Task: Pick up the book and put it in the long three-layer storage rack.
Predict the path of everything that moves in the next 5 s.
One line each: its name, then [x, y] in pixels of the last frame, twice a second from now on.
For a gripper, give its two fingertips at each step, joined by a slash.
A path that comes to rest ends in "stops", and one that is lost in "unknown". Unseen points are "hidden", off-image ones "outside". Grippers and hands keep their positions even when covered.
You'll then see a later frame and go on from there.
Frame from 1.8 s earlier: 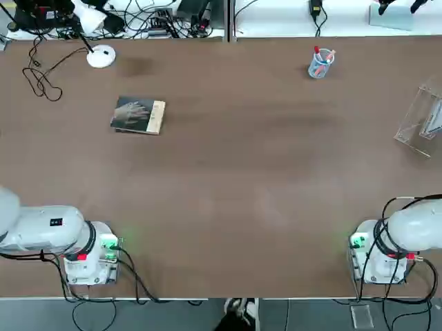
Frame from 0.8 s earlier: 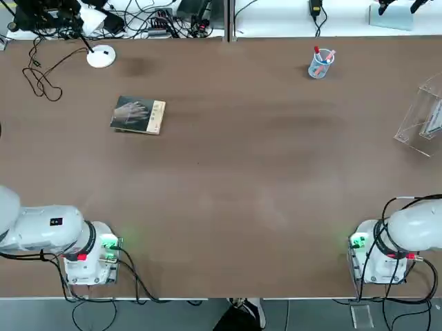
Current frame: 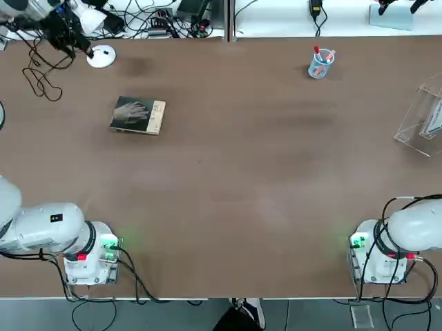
left gripper: [74, 57]/[93, 57] [82, 77]/[99, 76] [88, 90]/[105, 87] [91, 97]/[105, 94] [94, 104]/[104, 101] [97, 104]/[105, 101] [100, 100]/[107, 96] [103, 99]/[109, 94] [107, 101]/[111, 95] [109, 102]/[113, 96] [111, 103]/[115, 97]

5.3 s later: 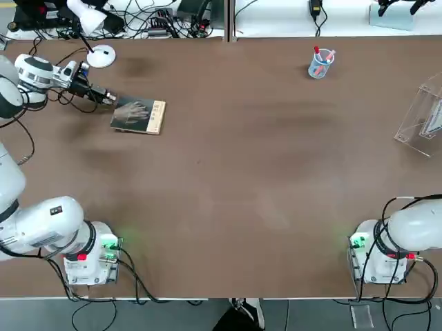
left gripper: [112, 103]/[116, 98] [115, 104]/[118, 99] [117, 105]/[120, 99] [119, 105]/[122, 100] [120, 105]/[123, 101] stops

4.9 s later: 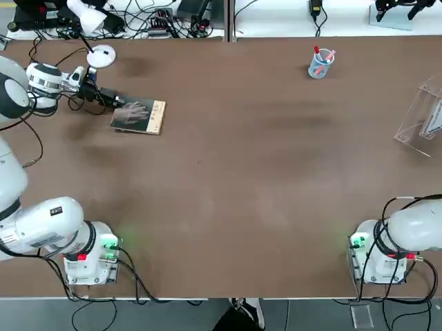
dark book with hand picture on cover: [138, 115] [138, 115] [138, 115] [139, 115] [140, 116] [141, 116] [140, 114] [140, 111] [145, 101] [159, 88] [175, 73]
left gripper: [123, 105]/[125, 102] [124, 105]/[125, 103] [124, 105]/[126, 103] [125, 105]/[126, 103] [125, 106]/[127, 104] [126, 106]/[127, 104] [125, 103]/[126, 101] [124, 98]/[126, 96] [129, 87]/[131, 85] [142, 73]/[143, 71] [157, 57]/[159, 55]

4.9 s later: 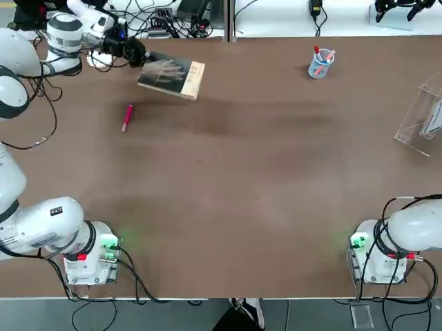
dark book with hand picture on cover: [171, 75] [191, 63] [212, 56] [235, 54] [260, 55] [272, 58] [275, 49] [273, 39] [276, 39] [284, 49] [285, 50]
left gripper: [153, 60]/[155, 58] [173, 46]/[174, 44] [191, 41]/[193, 39] [214, 41]/[215, 39] [236, 42]/[237, 40] [248, 46]/[249, 44] [249, 39]/[250, 37] [247, 31]/[248, 29] [251, 32]/[252, 30] [259, 40]/[260, 38] [261, 42]/[261, 40]
right gripper: [378, 21]/[409, 20] [367, 27]/[396, 26] [354, 33]/[380, 35] [341, 35]/[364, 44] [334, 39]/[351, 53] [329, 41]/[340, 61] [326, 47]/[332, 70] [329, 50]/[329, 74] [329, 46]/[327, 72] [319, 47]/[316, 72] [314, 48]/[311, 73]

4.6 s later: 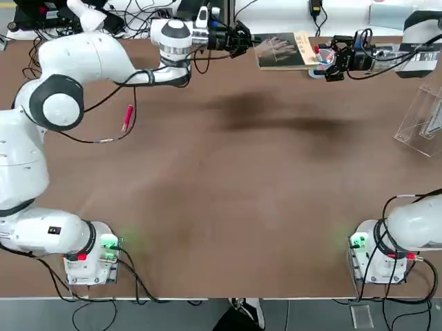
dark book with hand picture on cover: [285, 50] [285, 50] [284, 50] [285, 50] [286, 50] [288, 52] [288, 53] [294, 53] [315, 57] [335, 58] [355, 62]
left gripper: [261, 42]/[262, 40] [261, 42]/[261, 40] [260, 42]/[261, 40] [260, 42]/[261, 40] [262, 42]/[263, 40] [264, 44]/[264, 41] [264, 44]/[264, 42] [263, 48]/[266, 40] [260, 48]/[265, 35] [256, 50]/[262, 35] [248, 53]/[256, 40]
right gripper: [317, 47]/[314, 72] [314, 48]/[310, 73] [311, 50]/[307, 74] [307, 50]/[304, 74] [303, 52]/[300, 75] [303, 55]/[300, 72] [304, 57]/[303, 68] [310, 57]/[311, 65] [331, 57]/[333, 64] [352, 55]/[355, 61] [371, 56]/[374, 63]

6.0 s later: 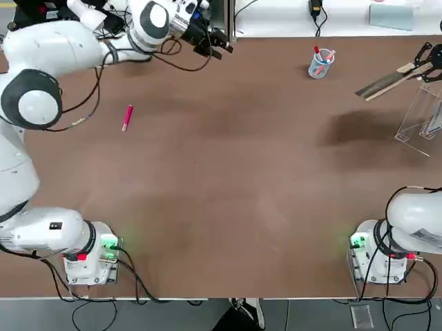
dark book with hand picture on cover: [392, 80] [403, 79] [414, 77] [422, 78] [427, 81] [433, 85] [436, 90] [437, 93] [437, 96] [437, 98] [437, 101]
left gripper: [221, 58]/[232, 51] [207, 57]/[222, 53] [193, 56]/[213, 55] [177, 53]/[200, 55] [157, 46]/[182, 51] [136, 39]/[161, 45] [116, 37]/[141, 41] [100, 38]/[125, 39] [88, 39]/[114, 37] [82, 39]/[109, 37] [75, 39]/[105, 37]
right gripper: [405, 74]/[409, 79] [415, 70]/[419, 75] [425, 65]/[430, 71] [433, 64]/[437, 70] [435, 66]/[440, 71] outside outside outside outside outside outside

